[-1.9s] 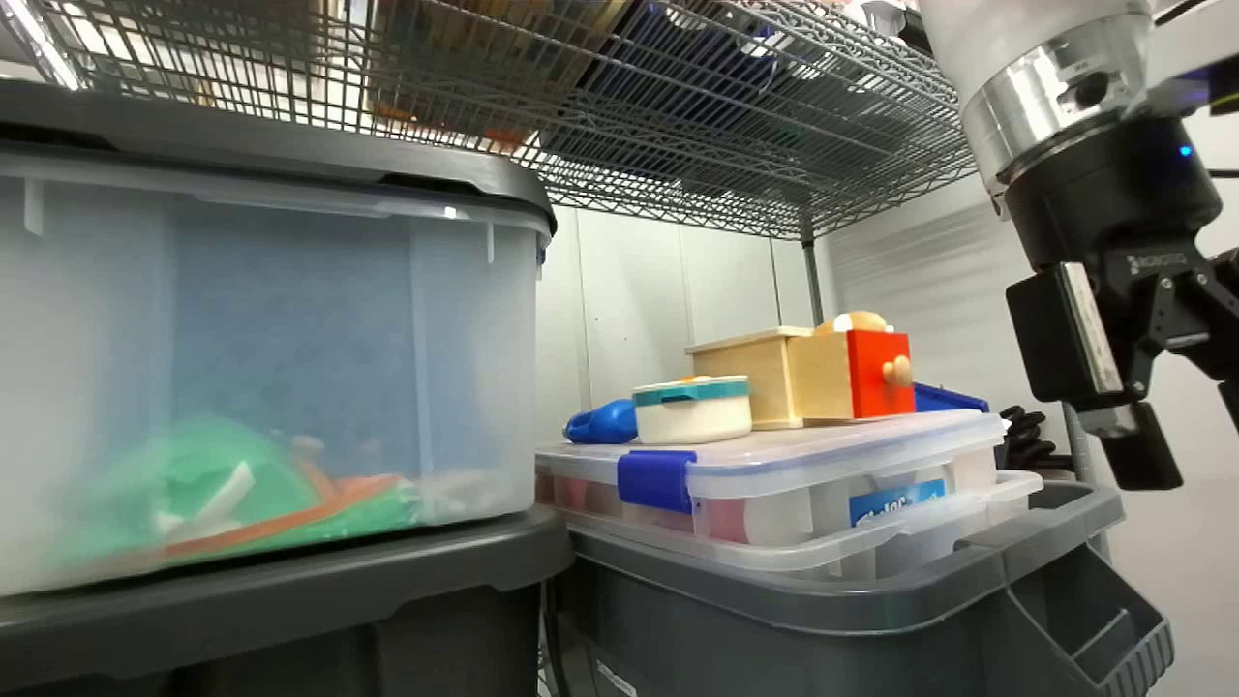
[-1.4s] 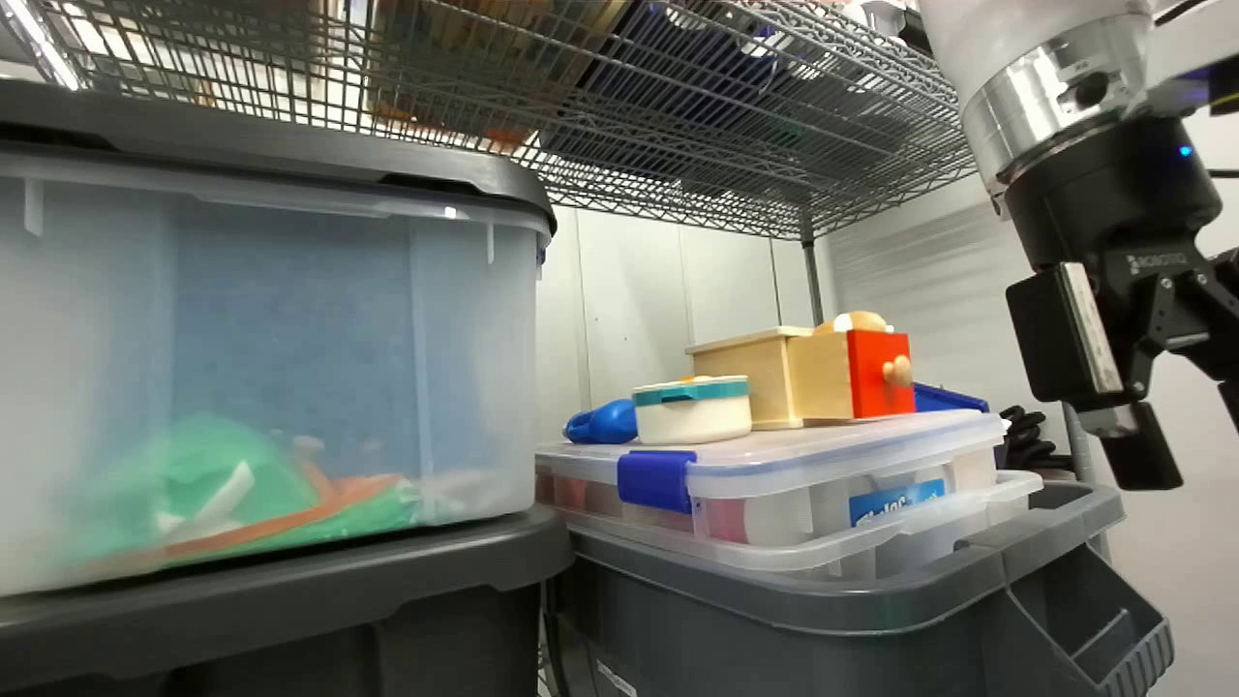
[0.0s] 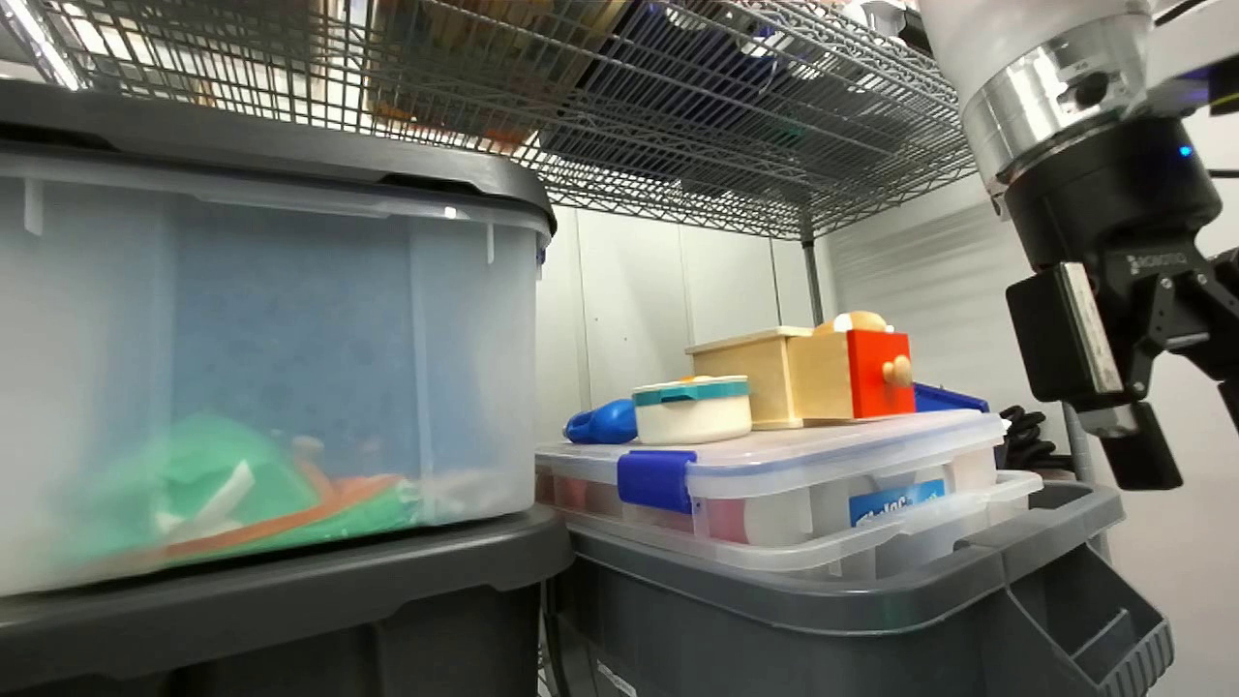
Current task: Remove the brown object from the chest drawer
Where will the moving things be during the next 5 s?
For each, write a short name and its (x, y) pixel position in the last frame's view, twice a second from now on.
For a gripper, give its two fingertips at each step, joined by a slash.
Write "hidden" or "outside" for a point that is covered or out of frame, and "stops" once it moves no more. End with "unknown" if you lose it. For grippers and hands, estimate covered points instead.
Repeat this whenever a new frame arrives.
gripper: outside/(1155, 487) outside/(1155, 488) (1203, 422)/(1080, 445) (1090, 360)/(974, 367) (1010, 302)/(909, 302) (949, 282)/(865, 281) (921, 283)/(850, 284) (907, 304)/(841, 307) (895, 312)/(831, 315) (880, 320)/(831, 322) (859, 333)/(842, 334)

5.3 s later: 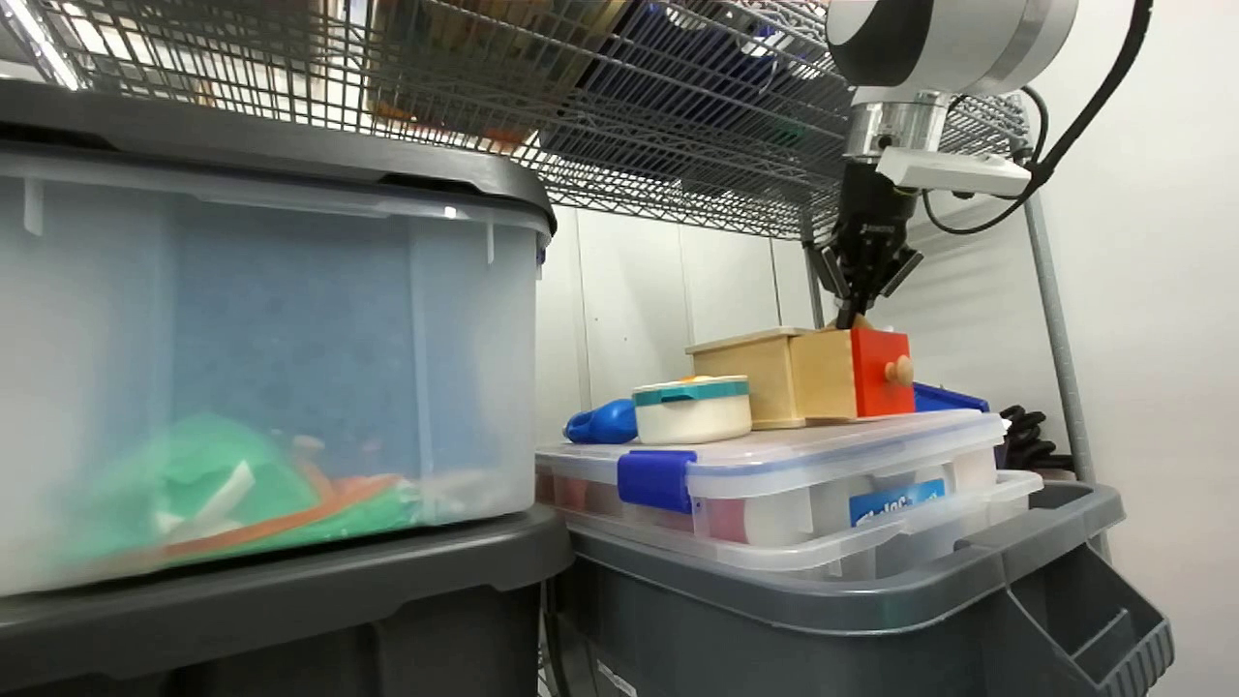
brown plush bread loaf: (848, 356) (843, 342) (838, 327) (833, 309) (824, 281) (792, 281) (774, 297) (799, 350) (827, 376) (833, 385) (819, 392)
gripper: (850, 331)/(845, 331) (848, 328)/(843, 328) (839, 313)/(834, 313) (837, 274)/(833, 273) (833, 238)/(828, 238) (801, 223)/(796, 222) (790, 254)/(784, 253) (815, 302)/(810, 302) (848, 333)/(842, 332) (863, 350)/(857, 350) (843, 367)/(837, 367)

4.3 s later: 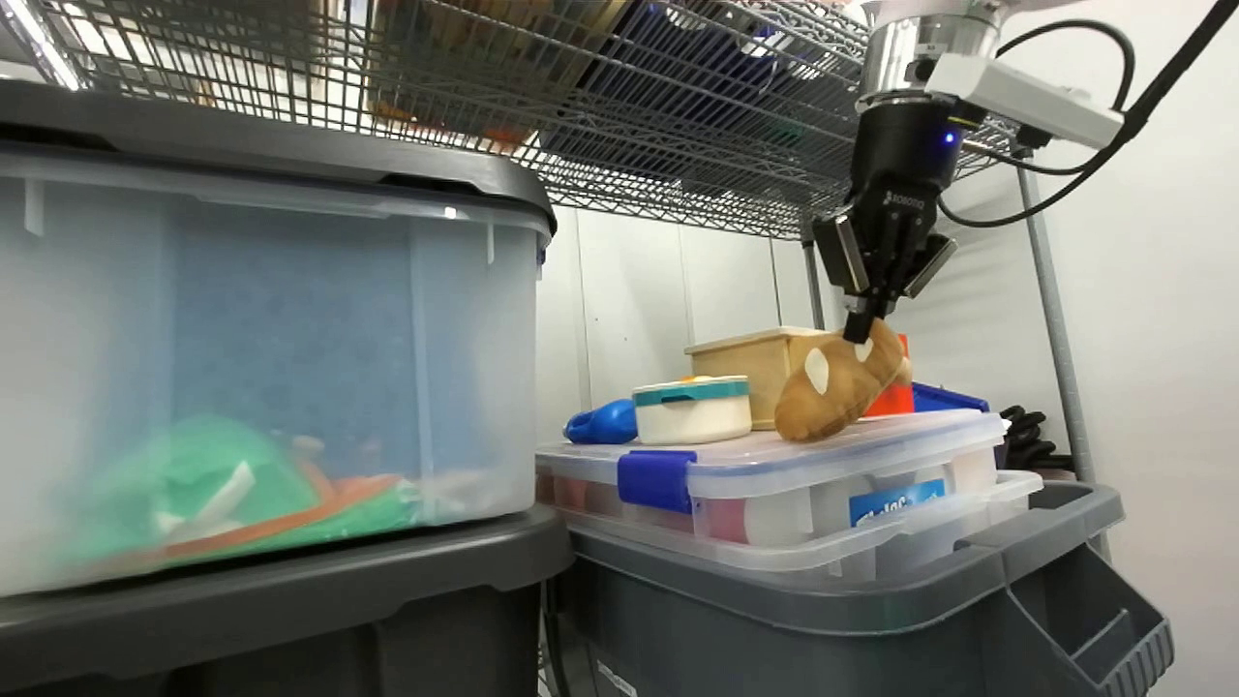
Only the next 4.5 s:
brown plush bread loaf: (838, 381) (827, 389) (809, 395) stops
gripper: (862, 343)/(857, 343) (850, 361)/(844, 360) (845, 363)/(823, 362) (862, 353)/(801, 349) (865, 342)/(793, 337) (852, 322)/(780, 314) (892, 275)/(816, 261) (969, 240)/(888, 218) (1064, 274)/(977, 259) (1125, 265)/(1037, 251)

